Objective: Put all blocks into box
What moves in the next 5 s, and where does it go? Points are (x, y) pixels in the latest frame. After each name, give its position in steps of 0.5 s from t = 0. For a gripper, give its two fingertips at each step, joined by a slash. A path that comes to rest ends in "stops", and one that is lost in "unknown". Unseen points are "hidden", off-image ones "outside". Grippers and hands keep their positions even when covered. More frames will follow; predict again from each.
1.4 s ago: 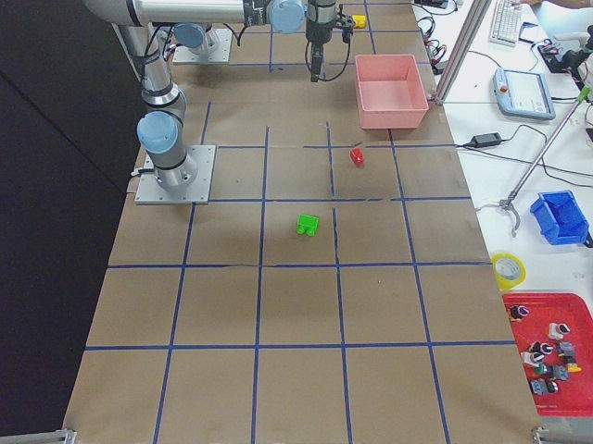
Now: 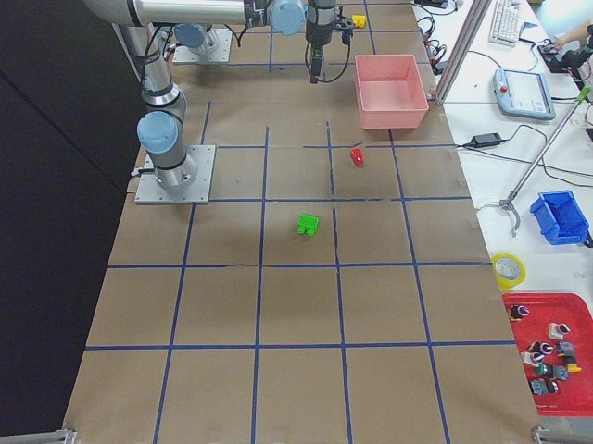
left gripper: (314, 83)/(314, 76) (318, 97)/(318, 89) (322, 110)/(322, 102) (325, 130)/(325, 121) (324, 170)/(324, 161) (322, 199)/(322, 189) (319, 218)/(319, 207) (317, 234)/(316, 223) (315, 235)/(315, 223) stops

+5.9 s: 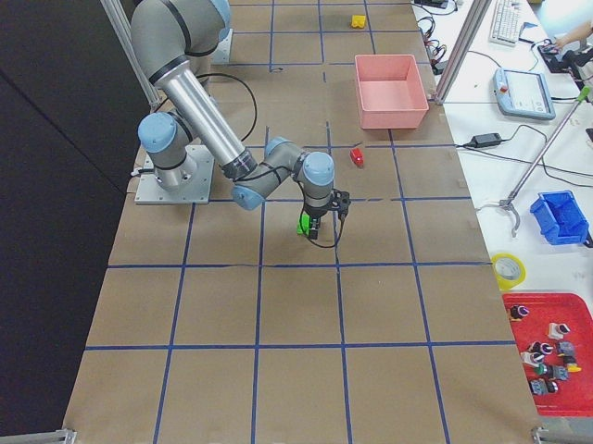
green block: (308, 225) (308, 225) (308, 224) (308, 224) (308, 223) (307, 221) (306, 220) (304, 215) (303, 206) (329, 160) (349, 139)
blue block: hidden hidden hidden (386, 27) (383, 49) (380, 66) (378, 78) (377, 80) (377, 80) (377, 80) hidden
left gripper: (312, 239)/(314, 226) (311, 239)/(313, 226) (310, 238)/(313, 225) (310, 237)/(312, 225) (310, 233)/(312, 224) (310, 231)/(312, 223) (309, 230)/(311, 222) (308, 226)/(310, 217) (309, 218)/(311, 209) (335, 171)/(337, 163) (354, 143)/(355, 135)
right gripper: outside outside outside (394, 32)/(393, 27) (390, 55)/(389, 49) (388, 67)/(388, 60) (388, 68)/(388, 61) (392, 55)/(392, 48) (397, 40)/(396, 33) outside outside

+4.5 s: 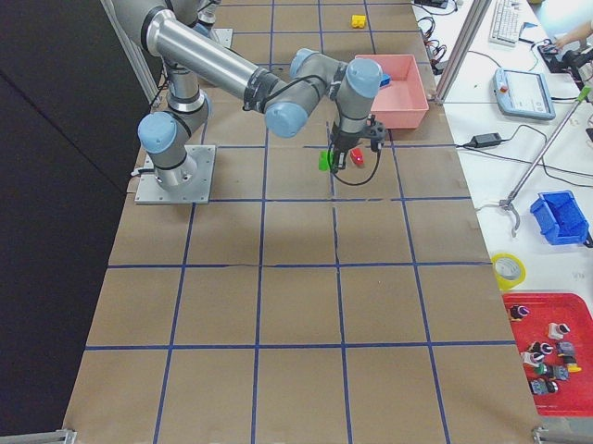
green block: (328, 161) (348, 140) (369, 119) (389, 98) (393, 100) (396, 104) (398, 107) stops
yellow block: (359, 21) (359, 21) (359, 21) (359, 21) hidden hidden hidden hidden (362, 7) hidden hidden
left gripper: (335, 172)/(336, 164) (353, 144)/(354, 136) (372, 116)/(372, 109) (391, 88)/(389, 81) (395, 94)/(392, 87) (397, 103)/(393, 96) (399, 113)/(394, 105) (390, 129)/(386, 121) (378, 146)/(374, 139) (362, 151)/(361, 143) (352, 154)/(352, 147)

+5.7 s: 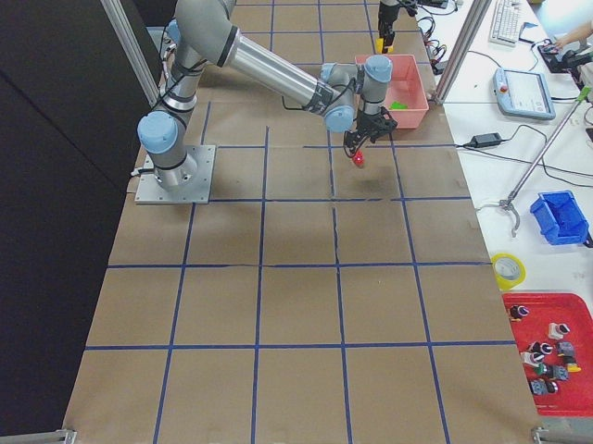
red block: (358, 158) (358, 158) (358, 158) (358, 158) (358, 157) (363, 150) (368, 140) (384, 111) (391, 78) hidden hidden
yellow block: (385, 45) (389, 72) (388, 83) (387, 88) (387, 88) (387, 88) (387, 88) hidden (387, 88) stops
left gripper: (353, 156)/(350, 149) (352, 158)/(349, 151) (353, 159)/(349, 152) (353, 160)/(351, 153) (355, 159)/(353, 153) (359, 152)/(356, 146) (364, 143)/(362, 137) (380, 113)/(377, 107) (389, 81)/(386, 75) (391, 73)/(388, 67) (390, 76)/(388, 70)
right gripper: (385, 53)/(385, 44) (390, 76)/(389, 69) (393, 64)/(389, 54) outside outside outside outside outside outside outside outside

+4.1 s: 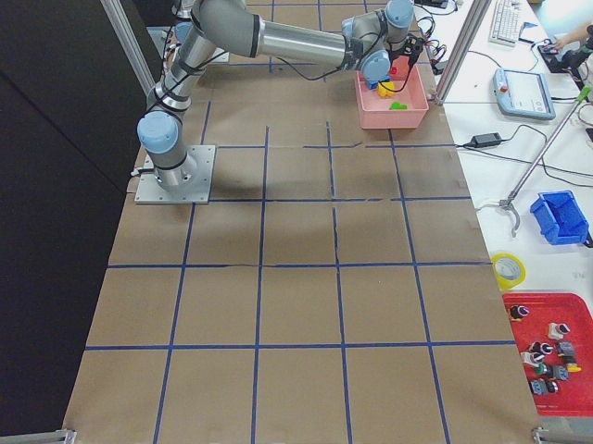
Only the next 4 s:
left gripper: (391, 71)/(388, 66) (391, 74)/(388, 68) (390, 77)/(388, 70) (387, 80)/(384, 72) (370, 80)/(369, 73) (342, 82)/(341, 74) (316, 84)/(316, 76) (313, 86)/(313, 79) (309, 89)/(309, 82)

